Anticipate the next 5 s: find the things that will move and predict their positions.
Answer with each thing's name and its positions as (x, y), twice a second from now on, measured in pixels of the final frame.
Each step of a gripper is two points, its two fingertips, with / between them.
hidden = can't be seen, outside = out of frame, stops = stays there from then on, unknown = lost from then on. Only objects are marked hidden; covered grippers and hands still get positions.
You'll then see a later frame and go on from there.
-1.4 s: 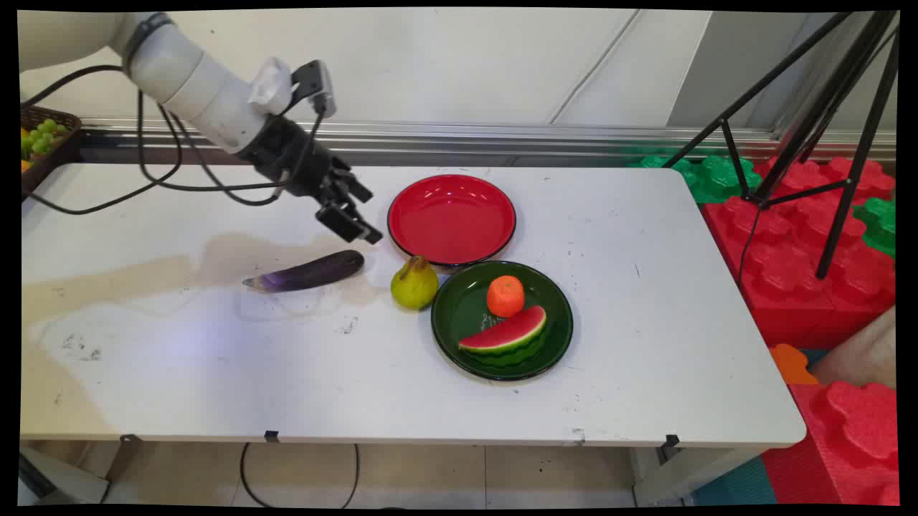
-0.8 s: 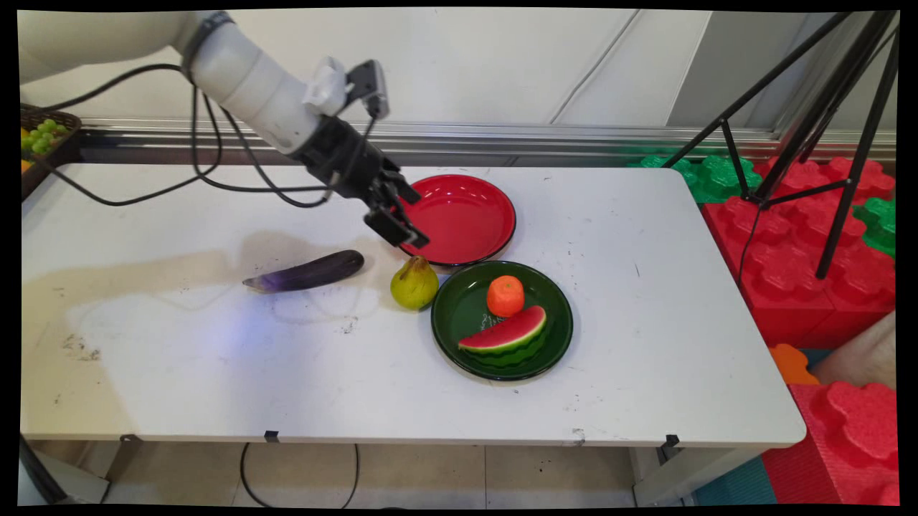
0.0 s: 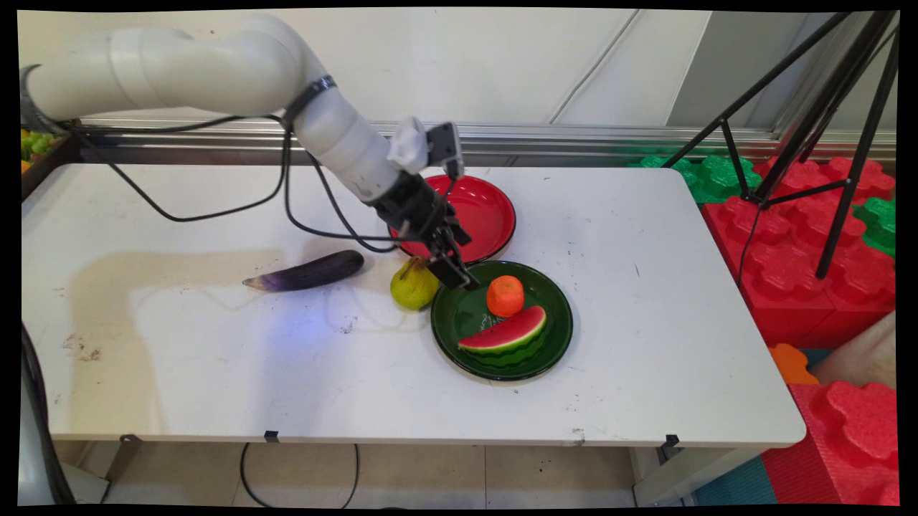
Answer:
orange toy fruit: (505, 295) (505, 295) (505, 295) (507, 295) (505, 289) (499, 274) (493, 258) (458, 246) (418, 255) (370, 275) (341, 298)
black robot gripper: (475, 287)/(468, 239) (488, 305)/(481, 261) (498, 311)/(491, 268) (505, 307)/(498, 274) (507, 297)/(500, 272) (500, 281)/(494, 255) (493, 265)/(488, 239) (458, 254)/(454, 225) (415, 262)/(414, 233) (366, 282)/(367, 254) (337, 305)/(340, 278)

